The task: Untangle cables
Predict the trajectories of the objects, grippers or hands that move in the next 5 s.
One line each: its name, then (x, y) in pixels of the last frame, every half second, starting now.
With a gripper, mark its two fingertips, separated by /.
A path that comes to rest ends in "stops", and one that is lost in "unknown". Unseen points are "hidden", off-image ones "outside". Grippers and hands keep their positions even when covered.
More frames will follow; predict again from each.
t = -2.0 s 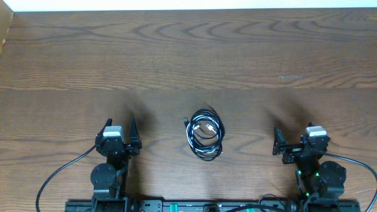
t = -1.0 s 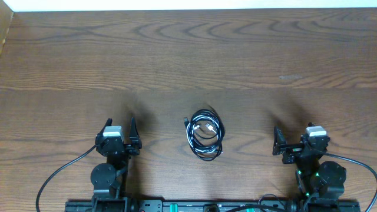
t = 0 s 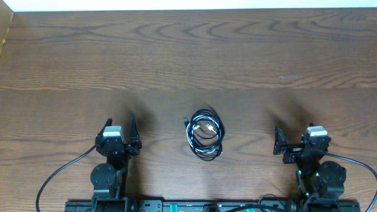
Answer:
white cable: (204, 134) (204, 134) (204, 134) (204, 134) (204, 134) (204, 134) (204, 134) (204, 134) (203, 135) (203, 134) (214, 112)
black cable: (205, 135) (205, 135) (205, 135) (205, 135) (205, 135) (205, 135) (205, 135) (205, 135) (204, 136) (203, 136) (217, 118)
black cable: (206, 134) (206, 134) (206, 134) (206, 134) (206, 134) (206, 134) (206, 134) (206, 134) (205, 135) (205, 133) (215, 108)
robot's left gripper: (113, 120)/(133, 119) (112, 120)/(133, 119) (120, 116)/(139, 116) (133, 101)/(151, 106) (149, 125)/(164, 129) (149, 141)/(166, 141) (145, 145)/(163, 147) (145, 144)/(163, 146) (146, 144)/(162, 146) (153, 145)/(154, 145) (151, 144)/(152, 144)
robot's right gripper: (277, 127)/(309, 124) (275, 127)/(306, 122) (269, 128)/(300, 116) (264, 121)/(290, 116) (254, 118)/(277, 121) (223, 128)/(251, 121) (211, 114)/(238, 113) (212, 127)/(235, 125) (212, 136)/(223, 134) (217, 133)/(217, 133) (214, 97)/(214, 97)

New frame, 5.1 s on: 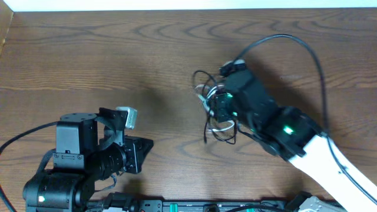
white cable: (216, 107) (215, 114) (214, 115) (214, 116) (214, 117) (214, 118) (215, 119) (214, 120) (214, 114) (206, 116) (206, 116)
black cable: (219, 115) (221, 120) (221, 121) (221, 121) (221, 121) (221, 121) (220, 121) (220, 121) (216, 116) (207, 114) (207, 114)
black cable: (217, 102) (224, 106) (226, 107) (226, 107) (226, 107) (226, 107) (225, 107) (225, 108) (219, 106) (213, 106) (213, 106)
robot's left gripper: (150, 142)/(152, 143) (148, 144)/(156, 145) (158, 139)/(168, 142) (157, 142)/(168, 145) (157, 142)/(168, 146) (157, 143)/(168, 146) (157, 143)/(168, 146) (157, 143)/(168, 146) (156, 142)/(164, 145) (163, 139)/(163, 139) (161, 138)/(166, 140)
robot's right gripper: (217, 93)/(217, 93) (242, 105)/(250, 104) (218, 118)/(242, 112) (217, 129)/(232, 118) (222, 126)/(226, 123) (220, 124)/(228, 120) (214, 115)/(221, 110) (216, 120)/(216, 120) (219, 78)/(219, 78) (257, 89)/(257, 89) (220, 115)/(244, 103)

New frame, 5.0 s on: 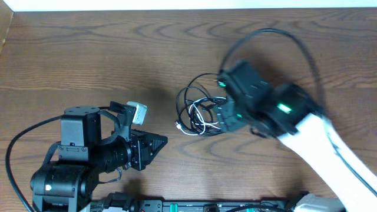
white cable: (206, 116) (206, 116) (206, 116) (204, 118) (206, 115) (212, 108) (216, 109) (221, 109) (227, 110) (240, 113) (283, 122)
black cable: (207, 114) (207, 114) (207, 114) (207, 115) (204, 116) (207, 125) (207, 126) (208, 127) (209, 127) (215, 131) (244, 147)
black cable: (213, 106) (213, 106) (213, 106) (212, 107) (209, 108) (217, 117) (219, 117) (221, 117) (222, 117) (230, 120) (263, 132)
robot's left gripper: (161, 138)/(166, 140) (158, 139)/(164, 140) (157, 138)/(164, 140) (154, 138)/(165, 141) (152, 139)/(161, 141) (152, 132)/(155, 133) (154, 126)/(155, 126) (167, 130)/(168, 130) (201, 131)/(202, 132) stops
robot's right gripper: (220, 115)/(244, 103) (200, 122)/(213, 114) (197, 126)/(208, 118) (190, 128)/(190, 128) (190, 114)/(190, 114) (229, 98)/(229, 98) (237, 102)/(237, 102) (237, 102)/(237, 102) (240, 107)/(240, 107) (275, 106)/(275, 106) (346, 112)/(346, 112)

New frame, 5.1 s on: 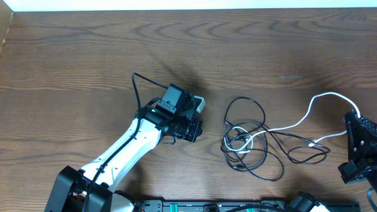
white cable: (292, 124) (261, 103) (242, 100) (248, 121) (246, 121) (246, 121) (246, 121) (241, 119) (235, 117) (230, 115) (226, 114)
black cable: (250, 151) (248, 152) (244, 151) (244, 151) (243, 151) (243, 150) (243, 148) (232, 139) (221, 129) (213, 124) (206, 122)
black cable: (270, 135) (265, 130) (262, 125) (265, 125) (265, 125) (265, 125) (265, 125) (261, 124) (256, 122) (253, 122) (251, 123)
robot's left gripper: (201, 132)/(202, 132) (216, 140)/(216, 140) (226, 159)/(227, 160) (231, 168)/(232, 169) (223, 162)/(235, 174) (220, 148)/(232, 159) (219, 148)/(232, 158) (227, 156)/(230, 158) (205, 138)/(206, 138) (158, 104)/(159, 104) (161, 114)/(162, 114)
robot's right gripper: (347, 112)/(347, 112) (269, 63)/(269, 63) (270, 24)/(271, 24) (261, 63)/(292, 58) (261, 72)/(294, 66) (262, 77)/(295, 71) (262, 78)/(295, 72) (263, 80)/(295, 73) (266, 79)/(297, 72) (258, 92)/(288, 83) (229, 106)/(251, 98)

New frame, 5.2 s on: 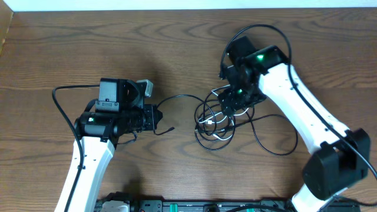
white cable: (224, 113) (224, 113) (224, 113) (223, 110) (220, 98) (238, 68) (306, 57) (319, 32) hidden hidden hidden
black cable: (203, 121) (203, 121) (203, 121) (203, 120) (205, 114) (205, 104) stops
black cable: (250, 123) (250, 123) (250, 123) (250, 123) (251, 120) (252, 112) (251, 109) stops
robot's left gripper: (161, 115)/(162, 114) (161, 115)/(162, 115) (161, 115)/(161, 115) (161, 115)/(161, 115) (161, 117)/(161, 117) (161, 118)/(161, 118) (161, 118)/(161, 118) (160, 119)/(161, 119) (160, 122)/(161, 122) (160, 124)/(161, 124) (160, 126)/(161, 126)
robot's right gripper: (224, 113)/(244, 103) (222, 125)/(239, 107) (219, 122)/(232, 108) (224, 113)/(224, 113) (221, 93)/(221, 93) (242, 40)/(242, 40) outside outside outside outside outside

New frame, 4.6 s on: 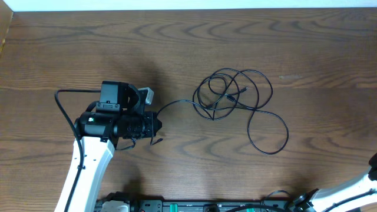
black cable: (203, 102) (203, 102) (203, 102) (203, 101) (211, 104) (207, 111) (207, 111) (207, 111) (207, 111) (211, 105) (231, 91)
black cable: (250, 107) (250, 107) (250, 107) (250, 107) (250, 107) (250, 107) (250, 107) (250, 107) (250, 107) (252, 105) (256, 99)
robot's left gripper: (160, 124)/(161, 124) (160, 126)/(161, 126) (160, 126)/(161, 126) (162, 121)/(163, 121) (175, 127)/(185, 133) (160, 138)/(173, 142) stops
robot's right gripper: outside outside outside (342, 43)/(363, 57) (253, 67)/(277, 63) (222, 93)/(243, 86) (209, 103)/(224, 96) (207, 99)/(225, 95) (213, 102)/(216, 101) (219, 79)/(219, 79) outside

